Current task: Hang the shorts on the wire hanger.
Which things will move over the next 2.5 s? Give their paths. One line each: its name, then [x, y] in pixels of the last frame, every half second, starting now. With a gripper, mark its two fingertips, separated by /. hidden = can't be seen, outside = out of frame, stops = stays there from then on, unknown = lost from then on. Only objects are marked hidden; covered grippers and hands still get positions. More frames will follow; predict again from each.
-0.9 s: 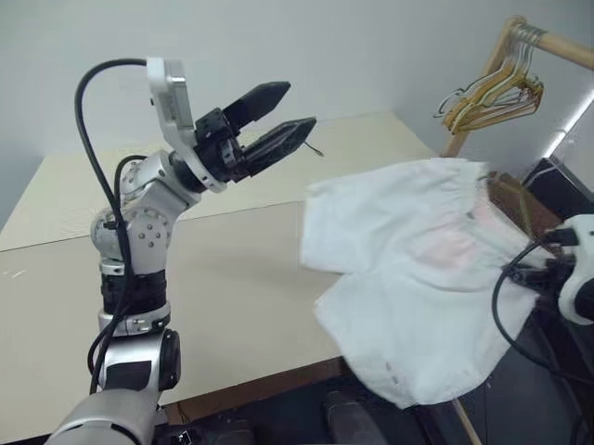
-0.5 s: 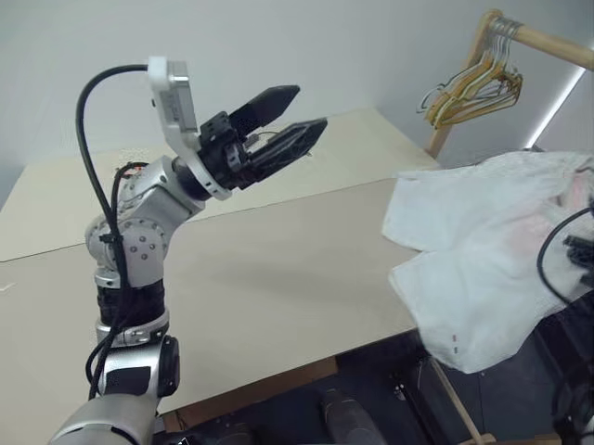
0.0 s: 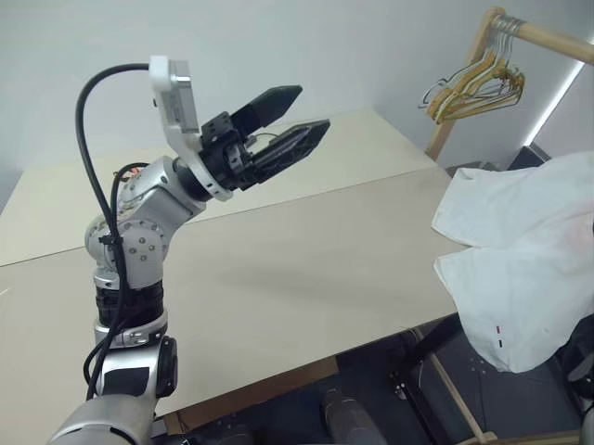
white shorts: [533, 253] [544, 254] [551, 277] [551, 280] [569, 281] [587, 283]
left gripper: [303, 88]/[330, 121] [301, 84]/[329, 119] [301, 84]/[329, 120] [293, 96]/[322, 134] [260, 147]/[290, 184] [226, 198]/[257, 234]

